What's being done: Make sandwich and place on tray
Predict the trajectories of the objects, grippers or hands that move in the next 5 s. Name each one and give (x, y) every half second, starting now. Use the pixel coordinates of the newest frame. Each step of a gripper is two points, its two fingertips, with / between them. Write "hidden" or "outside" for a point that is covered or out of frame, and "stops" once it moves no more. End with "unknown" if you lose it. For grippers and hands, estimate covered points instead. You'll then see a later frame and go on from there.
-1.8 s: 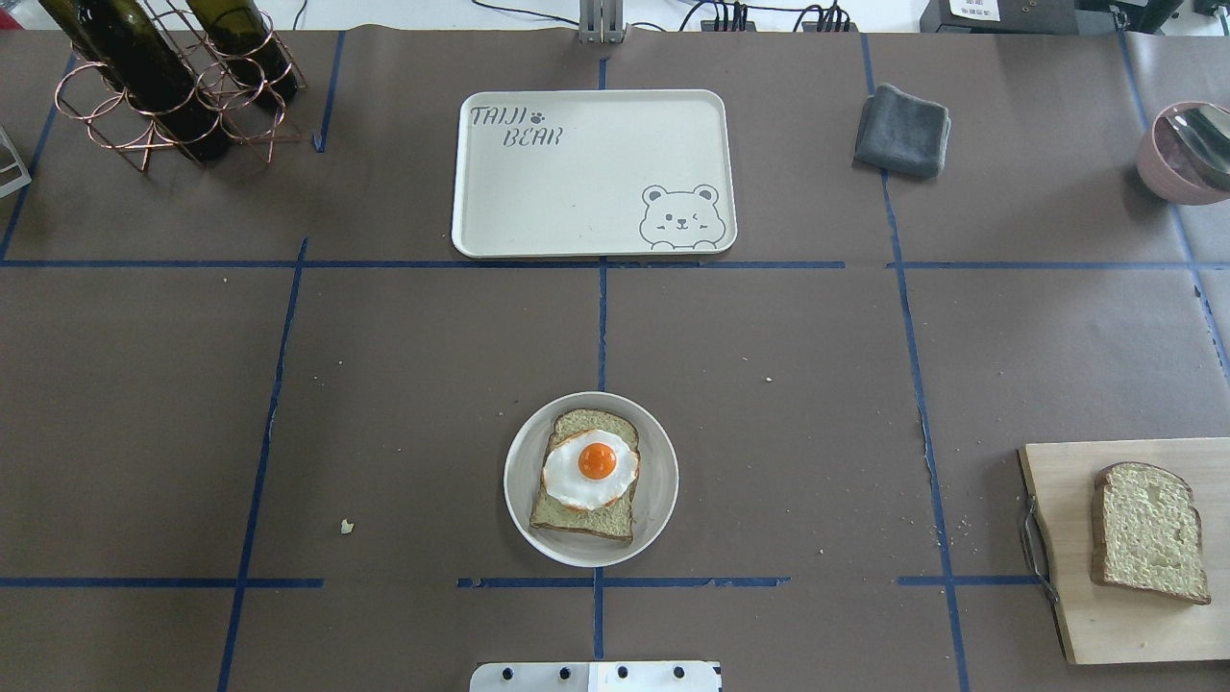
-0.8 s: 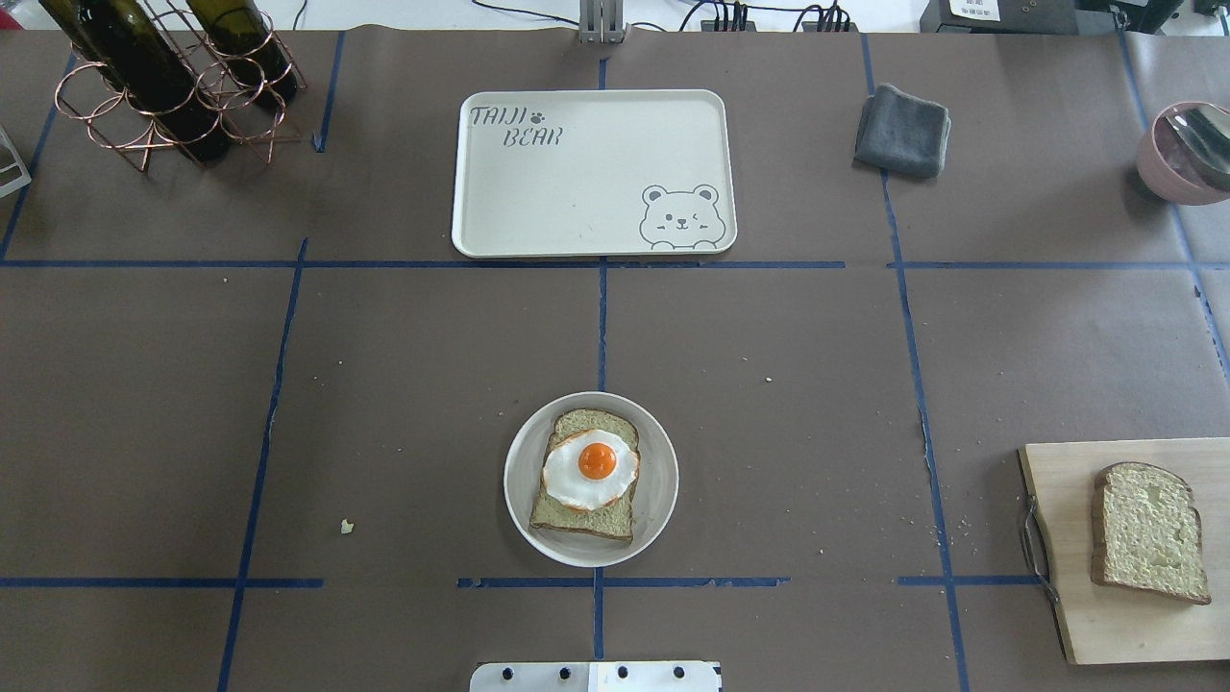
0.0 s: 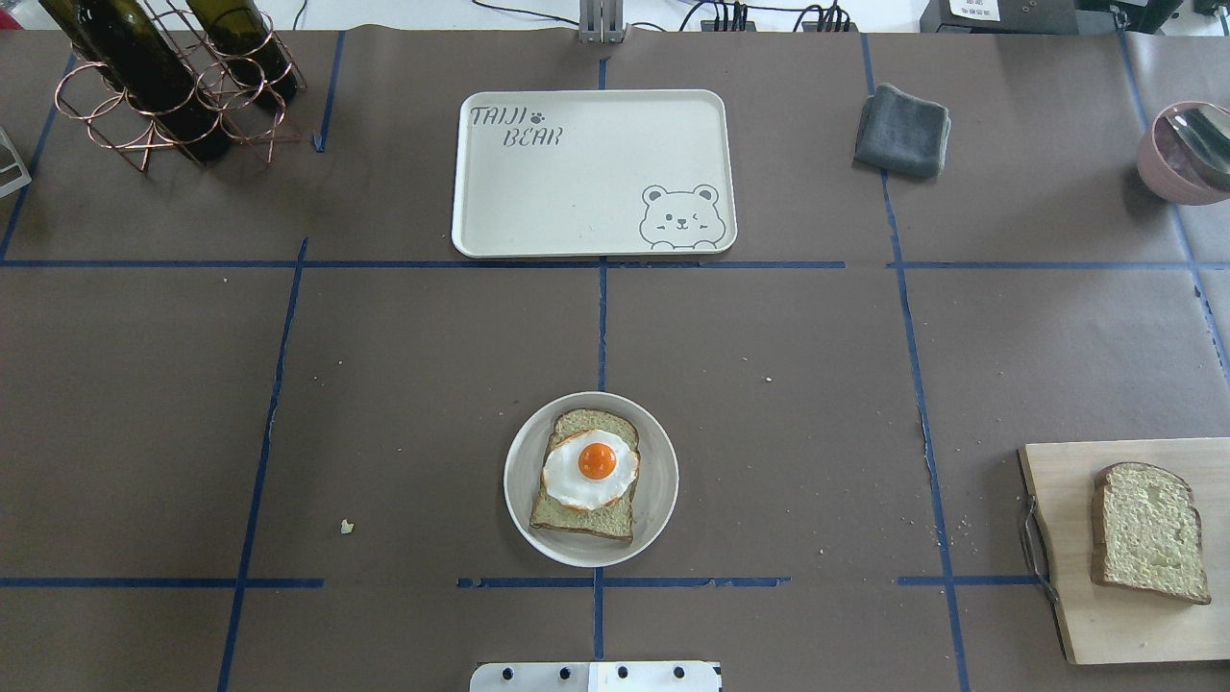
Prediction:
plain bread slice: (1149, 532) (1149, 532) (1149, 532) (1149, 532) (1149, 532) (1147, 532) (1138, 535) (1123, 541) (1065, 515) (934, 467) (751, 450)
robot's right gripper: outside outside (1183, 462)/outside (1142, 494)/(1187, 490) (1145, 510)/(1187, 507) (1141, 513)/(1175, 510) (1148, 513)/(1156, 512) (1143, 515)/(1145, 515) (1107, 504)/(1109, 503) (983, 425)/(985, 425) (780, 419)/(783, 419)

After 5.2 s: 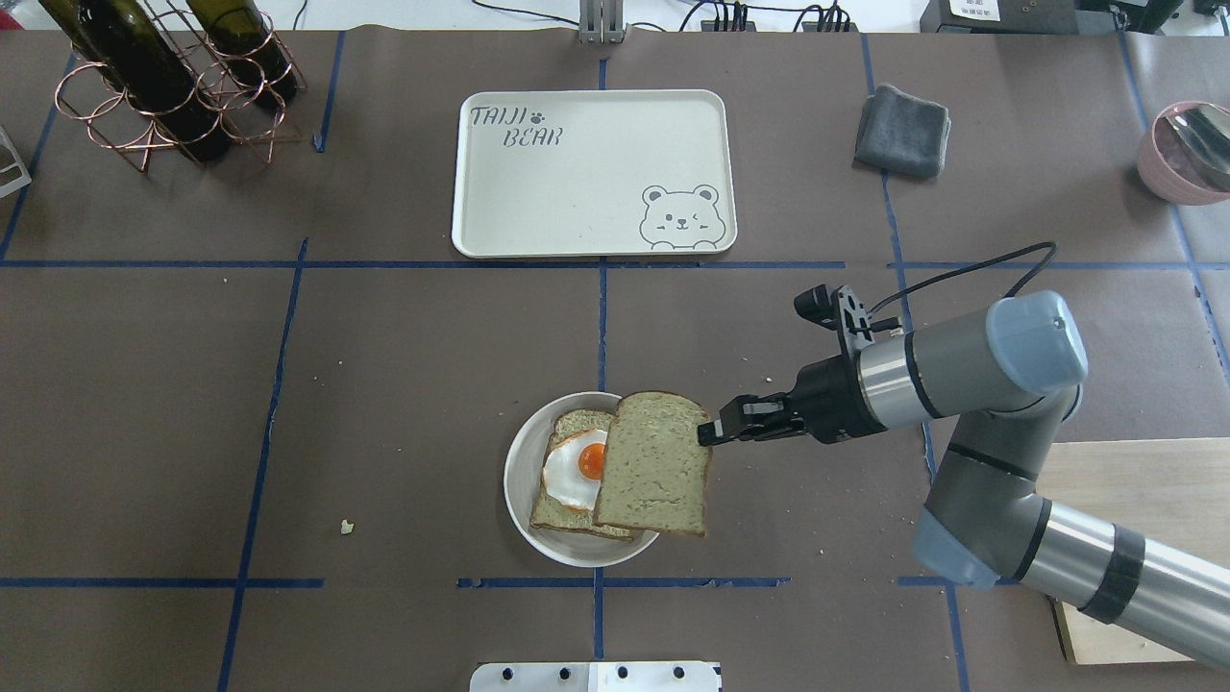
plain bread slice: (653, 465) (590, 491) (582, 479) (580, 457) stops
robot's left gripper: outside outside outside outside outside outside outside outside (78, 241)/(134, 264) (275, 325)/(337, 328) (404, 379)/(467, 372)
robot's right gripper: (697, 438)/(699, 439) (632, 470)/(634, 470) (621, 457)/(624, 457) (620, 432)/(629, 434) (643, 381)/(697, 397) (745, 337)/(807, 347) (953, 316)/(1013, 308) (1157, 340)/(1213, 319) outside outside outside

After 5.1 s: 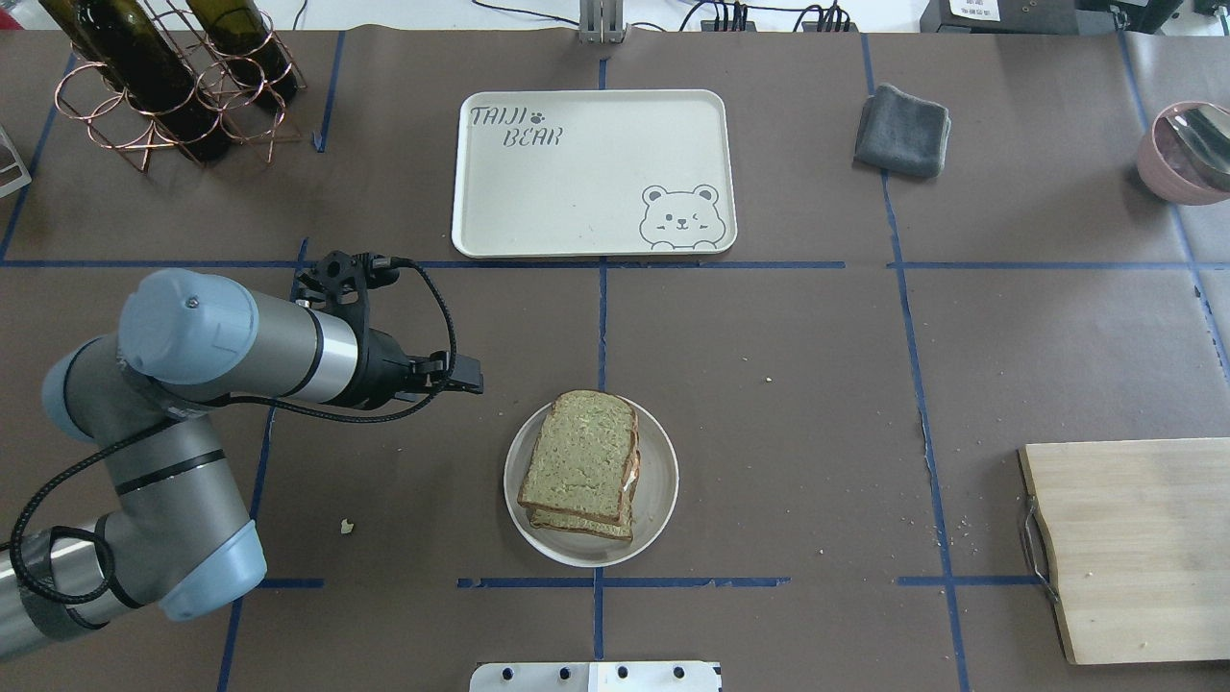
plain bread slice: (578, 457) (578, 457) (579, 457) (579, 443) (580, 429) (571, 383) (551, 262) (577, 166) (591, 133) stops
round white plate: (590, 479) (590, 479) (590, 478) (591, 469) (592, 460) (584, 418) (568, 298) (591, 202) (603, 166) stops
bread slice with egg topping: (586, 477) (586, 477) (586, 476) (587, 466) (588, 457) (581, 415) (566, 296) (590, 201) (604, 167) stops
fried egg: (590, 469) (590, 469) (590, 468) (590, 458) (590, 447) (582, 405) (566, 285) (589, 189) (601, 156) stops
robot's left gripper: (421, 391)/(482, 384) (475, 435)/(524, 431) (494, 457)/(525, 455) (511, 462)/(523, 461) (517, 465)/(522, 464) (504, 425)/(507, 424) (488, 302)/(491, 301) (522, 188)/(525, 187) (537, 166)/(539, 165) (528, 167)/(548, 161) (482, 147)/(543, 133)

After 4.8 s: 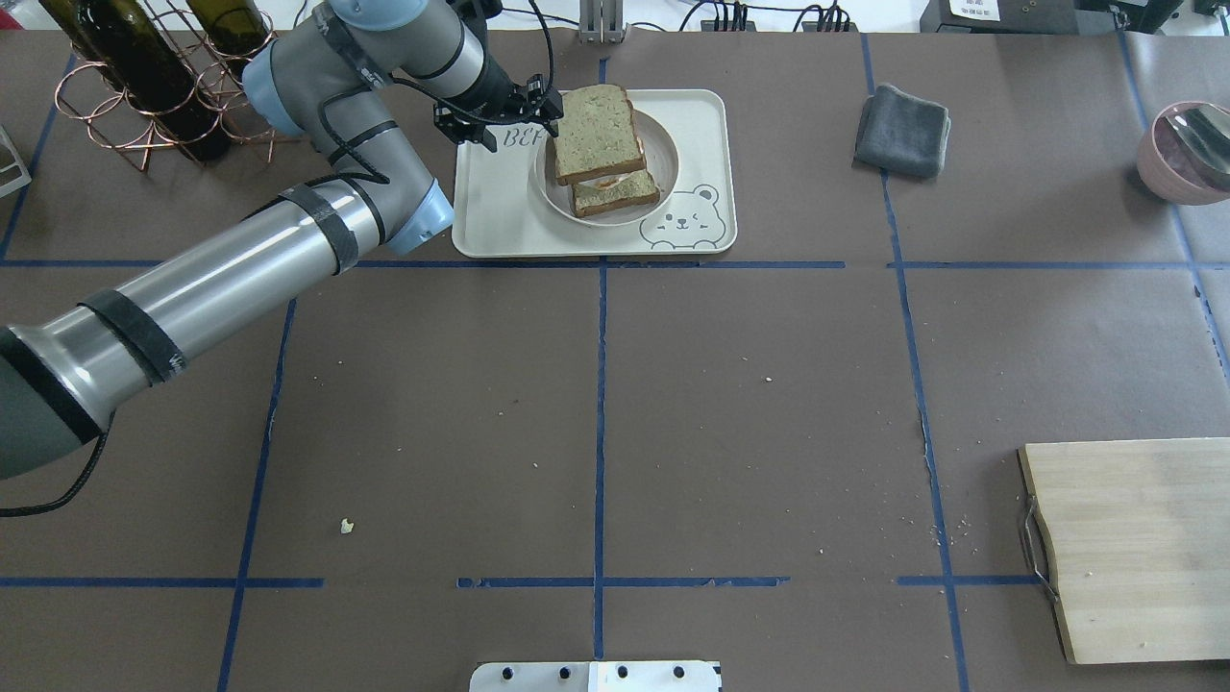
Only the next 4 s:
robot's left gripper: (502, 149)/(554, 137) (416, 166)/(483, 158) (194, 154)/(266, 171) outside/(21, 239) outside outside outside outside outside

